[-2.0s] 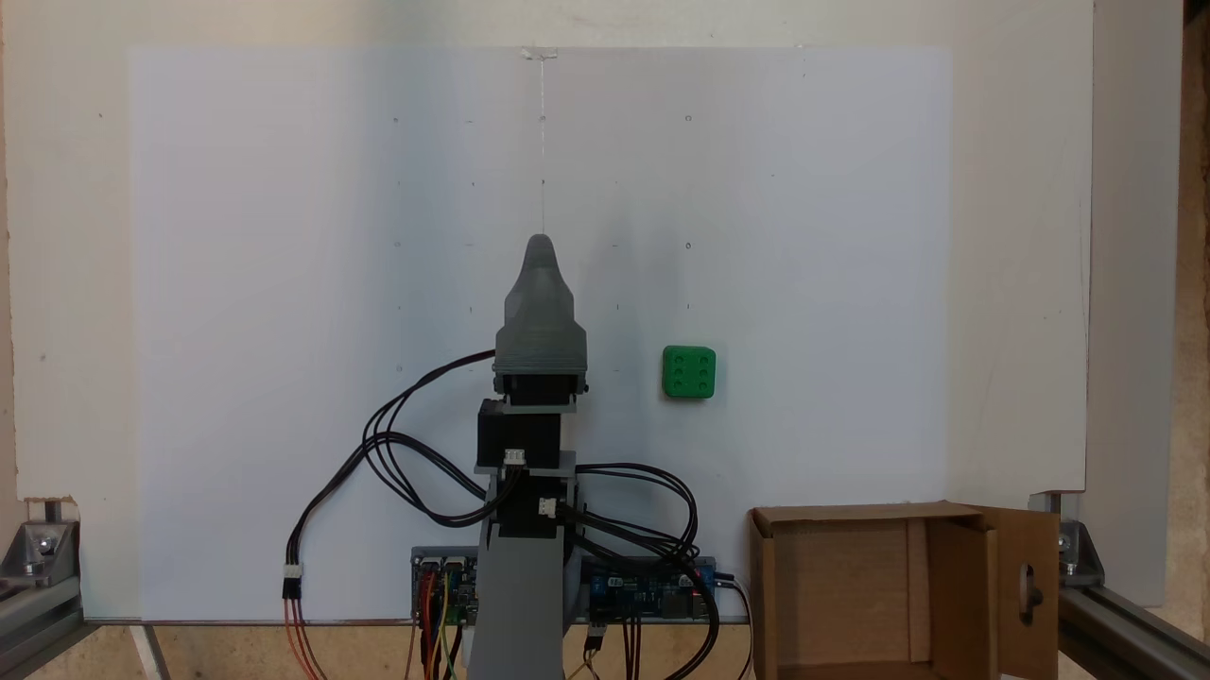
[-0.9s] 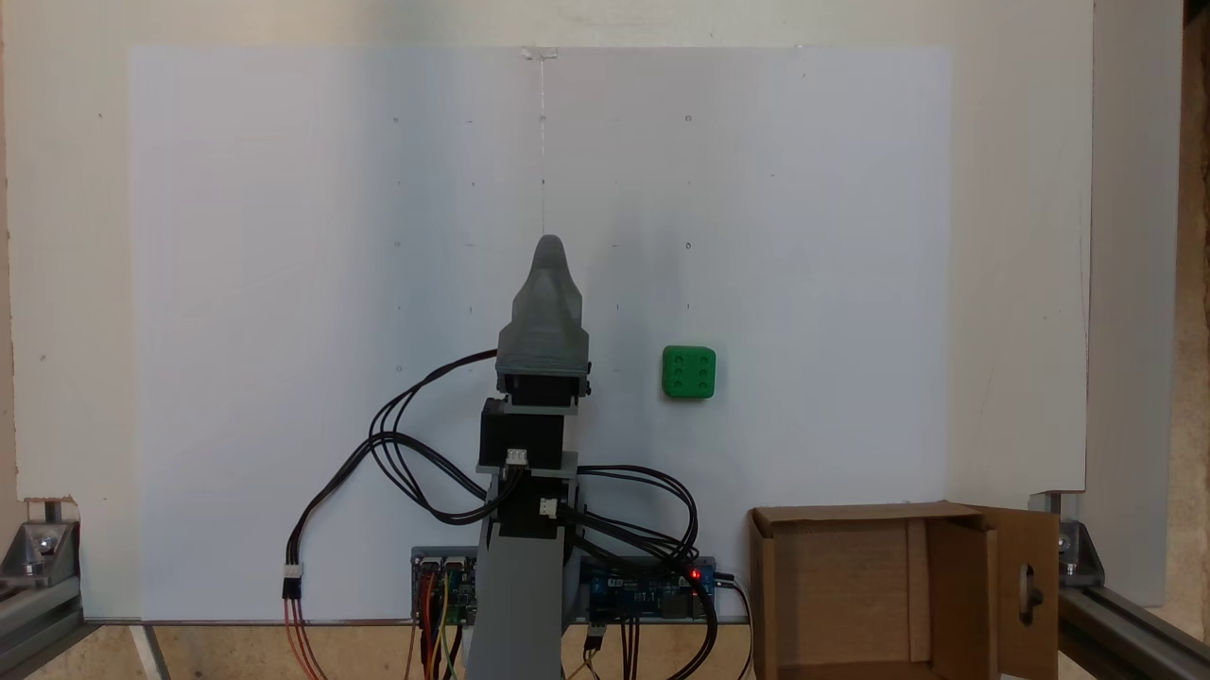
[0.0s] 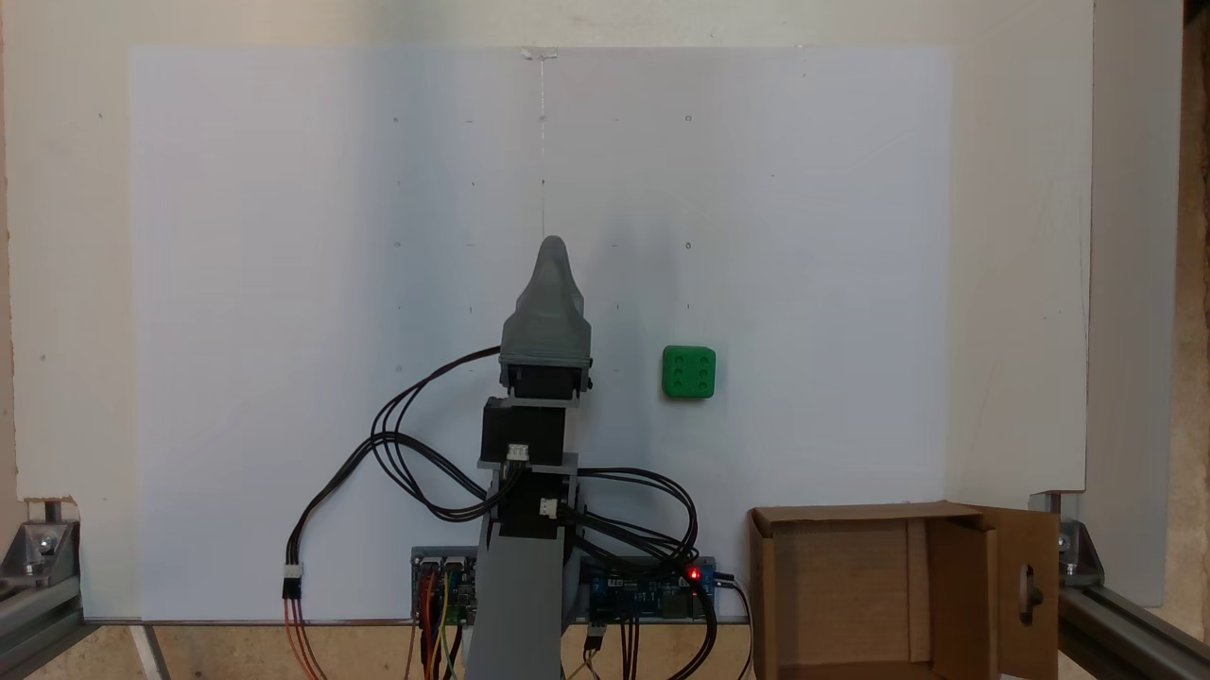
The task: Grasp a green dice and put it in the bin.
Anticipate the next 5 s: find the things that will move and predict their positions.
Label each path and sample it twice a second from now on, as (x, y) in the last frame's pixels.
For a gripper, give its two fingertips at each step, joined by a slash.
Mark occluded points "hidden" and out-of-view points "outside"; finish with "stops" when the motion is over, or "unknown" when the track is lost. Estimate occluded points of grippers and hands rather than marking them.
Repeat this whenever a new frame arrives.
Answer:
grey robot gripper: (554, 238)/(554, 246) (560, 204)/(560, 213) (562, 210)/(560, 221) (611, 331)/(607, 344) (661, 339)/(656, 356) (699, 339)/(693, 368) (730, 334)/(722, 380) (687, 345)/(688, 397) (692, 331)/(688, 396) stops

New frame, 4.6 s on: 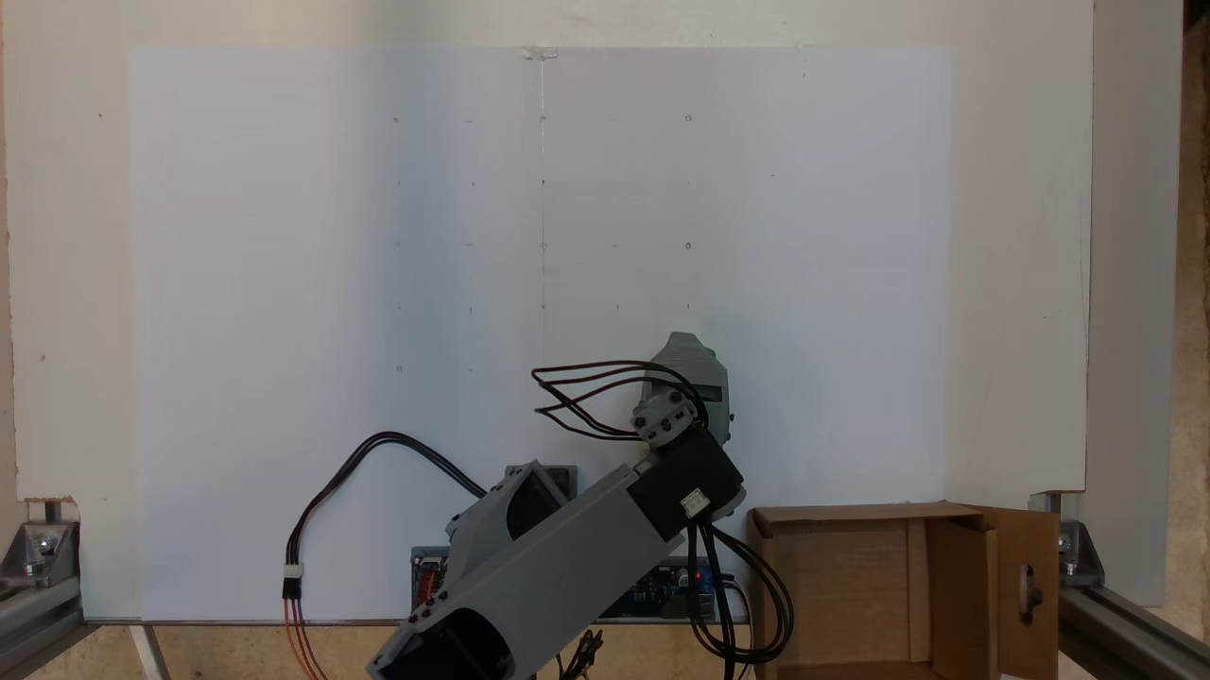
grey robot gripper: (684, 334)/(683, 397) (684, 329)/(685, 397) (684, 324)/(686, 397) (687, 321)/(687, 397) (690, 321)/(689, 397) (692, 321)/(690, 397) (696, 320)/(690, 397) (694, 327)/(690, 397) (705, 332)/(694, 395) (715, 338)/(698, 394) (731, 336)/(705, 388)

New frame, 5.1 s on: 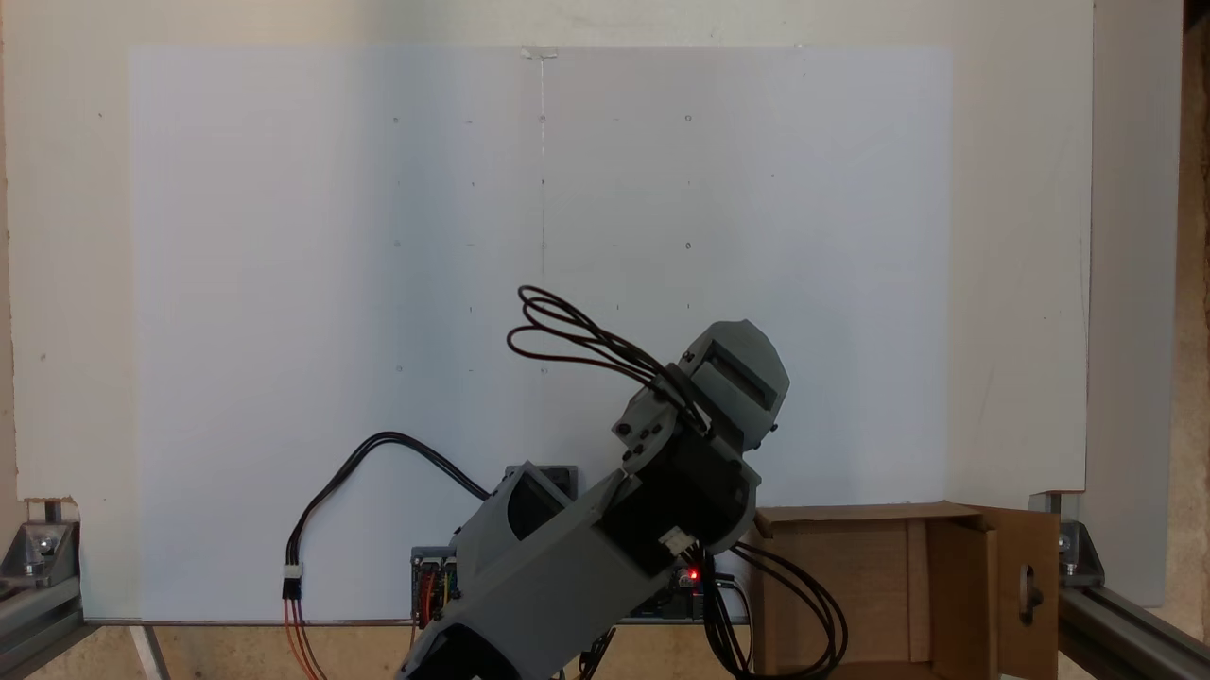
green dice: hidden hidden (866, 505) (862, 598) (881, 584) stops
grey robot gripper: (739, 329)/(711, 382) (829, 408)/(788, 445) (892, 495)/(843, 517) (890, 597)/(840, 609) (968, 579)/(880, 598) (848, 285)/(830, 307) (420, 170)/(424, 185) (510, 169)/(512, 180) (529, 182)/(529, 193) (545, 198)/(545, 206) (546, 222)/(546, 230)

